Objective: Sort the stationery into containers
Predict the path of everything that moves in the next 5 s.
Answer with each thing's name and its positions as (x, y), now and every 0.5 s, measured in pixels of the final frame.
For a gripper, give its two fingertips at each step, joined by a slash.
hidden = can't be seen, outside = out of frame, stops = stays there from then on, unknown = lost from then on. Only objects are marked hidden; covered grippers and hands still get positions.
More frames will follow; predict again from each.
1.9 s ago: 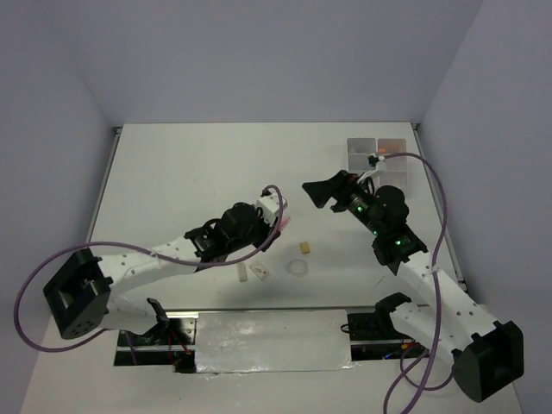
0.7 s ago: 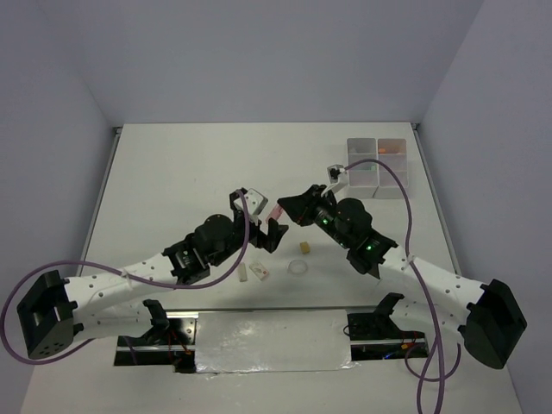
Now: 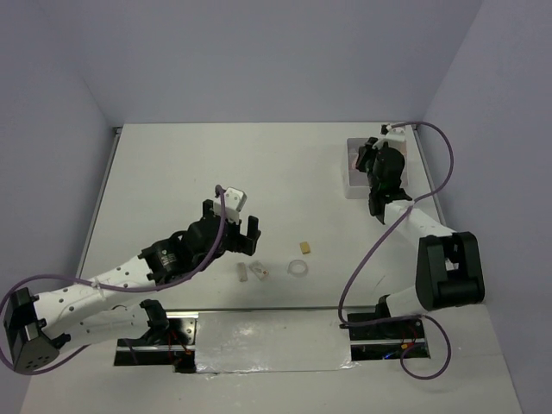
robot's left gripper: (231, 219)/(259, 231) (233, 227)/(260, 240) (234, 227)/(261, 240) (217, 221)/(248, 227) (180, 219)/(212, 216) (174, 221)/(206, 222) (175, 221)/(207, 222) stops
robot's right gripper: (362, 148)/(364, 148) (365, 143)/(367, 143) (357, 140)/(374, 142) (333, 153)/(353, 154) (300, 217)/(322, 213) (296, 245)/(311, 240) (303, 248)/(306, 248) (329, 188)/(333, 188) (365, 165)/(369, 166) (361, 177)/(365, 178) (359, 177)/(366, 179)

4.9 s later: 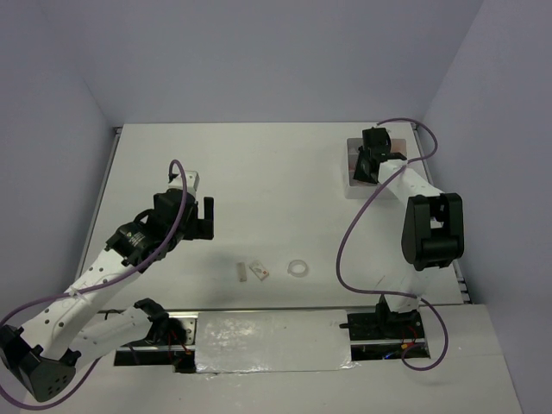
robot's left gripper: (179, 220)/(211, 222) (179, 220)/(211, 223) (162, 221)/(195, 219) (121, 227)/(154, 213) (129, 225)/(163, 212) (130, 223)/(164, 211) (131, 223)/(164, 211) (133, 222)/(166, 211) (137, 220)/(170, 211) stops
robot's right gripper: (359, 177)/(366, 179) (354, 176)/(370, 180) (298, 181)/(322, 178) (238, 254)/(258, 244) (226, 265)/(244, 255) (233, 270)/(247, 263) (237, 267)/(241, 264) (324, 156)/(329, 156) (377, 160)/(380, 164) (369, 170)/(372, 174) (365, 171)/(368, 176)

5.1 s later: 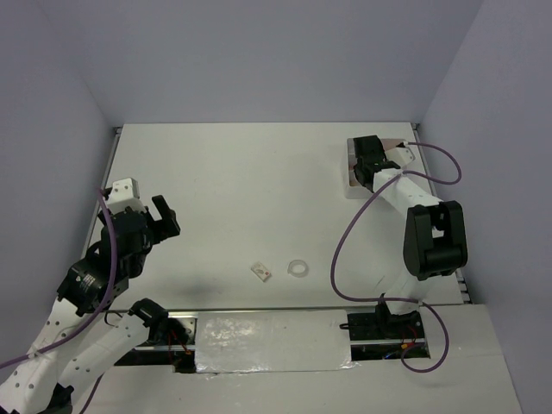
small white staple box: (260, 272) (260, 272) (260, 272) (260, 272) (260, 272) hidden hidden hidden (387, 156) stops
robot's left gripper: (140, 219)/(173, 211) (140, 219)/(173, 211) (137, 222)/(171, 212) (125, 226)/(158, 212) (124, 226)/(156, 211) (123, 226)/(155, 211) (123, 225)/(156, 211) (127, 223)/(159, 209) (130, 221)/(163, 208) (132, 220)/(165, 209) (135, 219)/(167, 208)
robot's right gripper: (365, 170)/(368, 176) (363, 169)/(369, 177) (318, 153)/(345, 162) (262, 219)/(290, 209) (241, 265)/(264, 249) (251, 279)/(266, 266) (261, 259)/(267, 254) (375, 153)/(381, 158) (394, 154)/(396, 161) (394, 155)/(396, 162) (392, 150)/(395, 161)

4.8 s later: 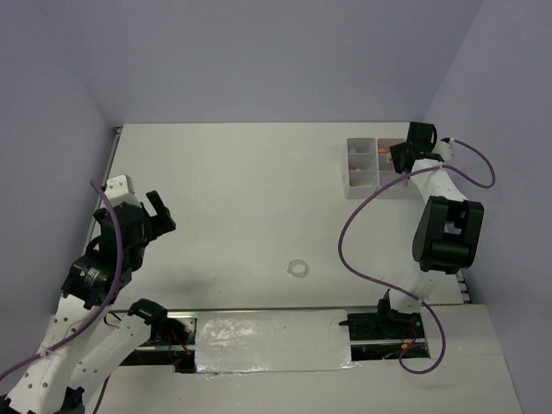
robot's right gripper: (394, 152)/(396, 161) (391, 151)/(394, 165) (390, 150)/(395, 168) (321, 154)/(340, 160) (284, 263)/(296, 256) (285, 272)/(295, 266) (286, 271)/(298, 266) (287, 269)/(294, 266) (292, 258)/(292, 258) (365, 162)/(366, 162) (385, 149)/(385, 150)

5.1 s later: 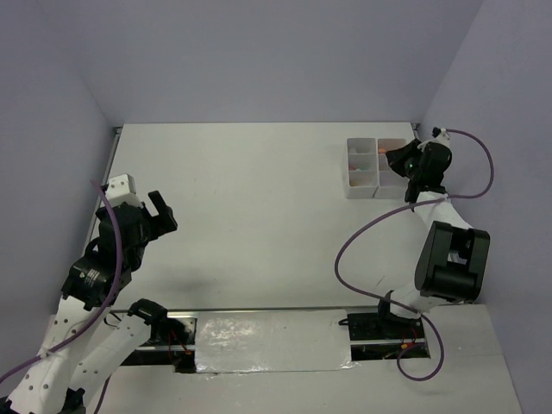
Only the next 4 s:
robot's left gripper: (137, 217)/(169, 208) (138, 217)/(170, 208) (137, 217)/(170, 208) (137, 217)/(170, 208) (137, 217)/(170, 208) (137, 217)/(170, 208) (138, 217)/(171, 208) (138, 217)/(171, 208) (121, 220)/(152, 205)
robot's right gripper: (388, 153)/(389, 153) (388, 159)/(390, 161) (388, 164)/(392, 168) (391, 165)/(397, 170) (389, 171)/(395, 176) (390, 167)/(397, 174) (387, 172)/(394, 179) (391, 160)/(398, 167) (371, 167)/(401, 173)

